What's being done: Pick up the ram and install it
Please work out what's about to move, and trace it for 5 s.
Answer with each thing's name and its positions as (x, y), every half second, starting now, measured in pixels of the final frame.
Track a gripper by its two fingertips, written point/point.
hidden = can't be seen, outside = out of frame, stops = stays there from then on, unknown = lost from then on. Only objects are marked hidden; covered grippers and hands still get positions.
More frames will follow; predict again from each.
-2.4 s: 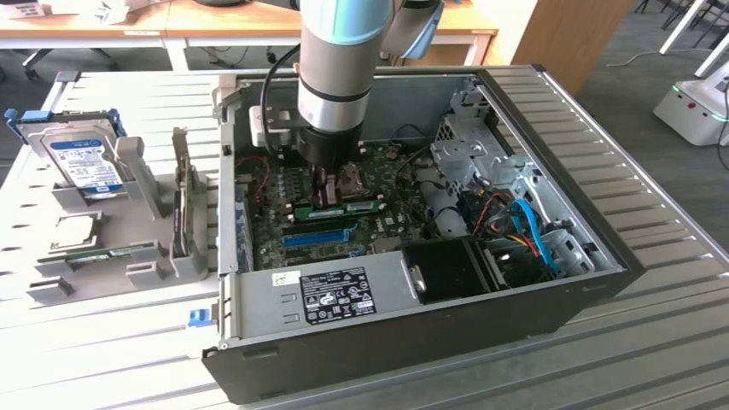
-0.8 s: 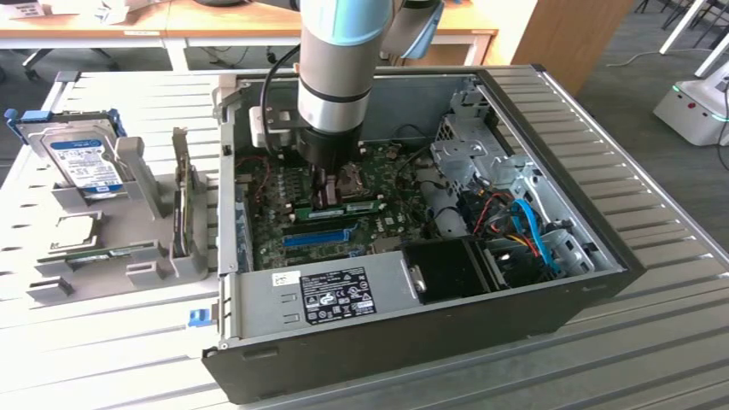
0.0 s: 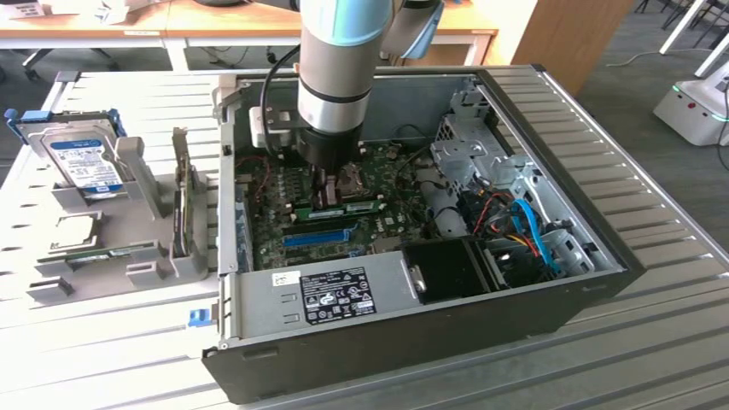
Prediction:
robot gripper: (331, 207)/(330, 203) (331, 205)/(330, 200) (331, 202)/(330, 197) (331, 198)/(330, 194) (332, 192)/(331, 187) (333, 186)/(331, 182) (333, 182)/(332, 177) (334, 178)/(332, 174) (334, 174)/(333, 169) (334, 169)/(333, 165) (335, 165)/(334, 160)

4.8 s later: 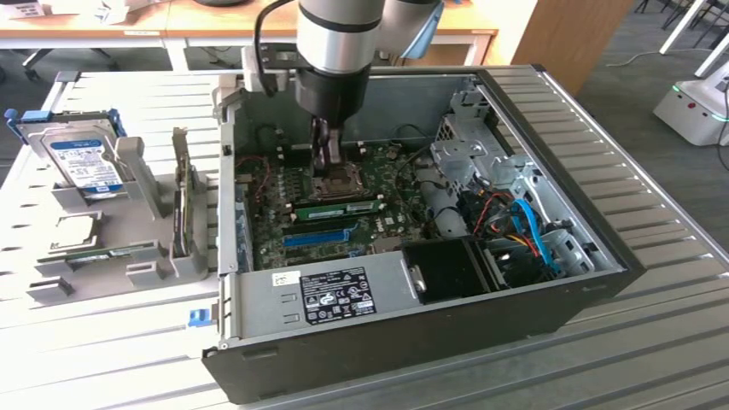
robot gripper: (335, 166)/(334, 162) (335, 162)/(334, 157) (335, 158)/(334, 154) (336, 154)/(335, 150) (336, 150)/(335, 146) (336, 147)/(335, 142) (338, 146)/(337, 142) (340, 146)/(339, 141) (348, 145)/(346, 141) (357, 145)/(355, 140) (366, 145)/(363, 140)

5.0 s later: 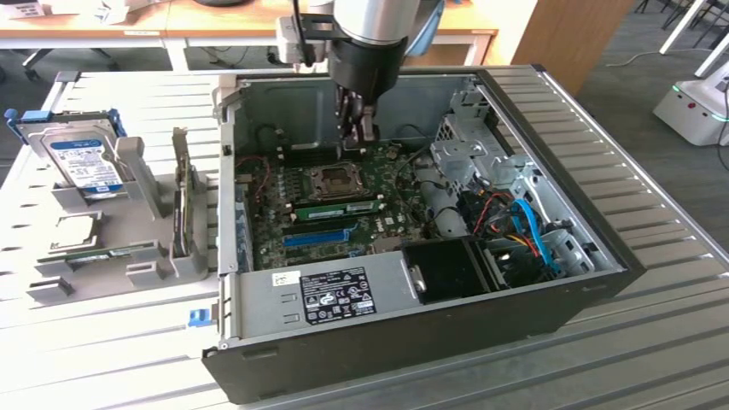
robot gripper: (366, 145)/(363, 140) (373, 144)/(370, 139) (377, 143)/(375, 139) (378, 143)/(376, 139) (379, 142)/(377, 138) (380, 140)/(377, 135) (380, 137)/(378, 132) stops

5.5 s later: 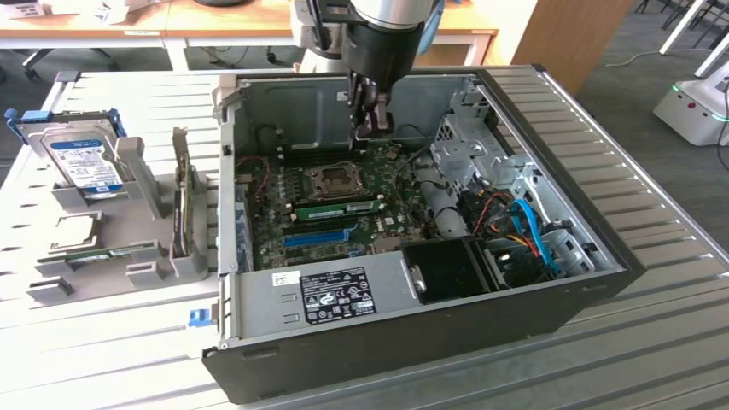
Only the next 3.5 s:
robot gripper: (380, 133)/(378, 129) (378, 134)/(376, 129) (375, 134)/(374, 130) (369, 134)/(370, 130) (364, 134)/(366, 130) (360, 133)/(363, 129) (356, 131)/(360, 128) (352, 129)/(357, 126)

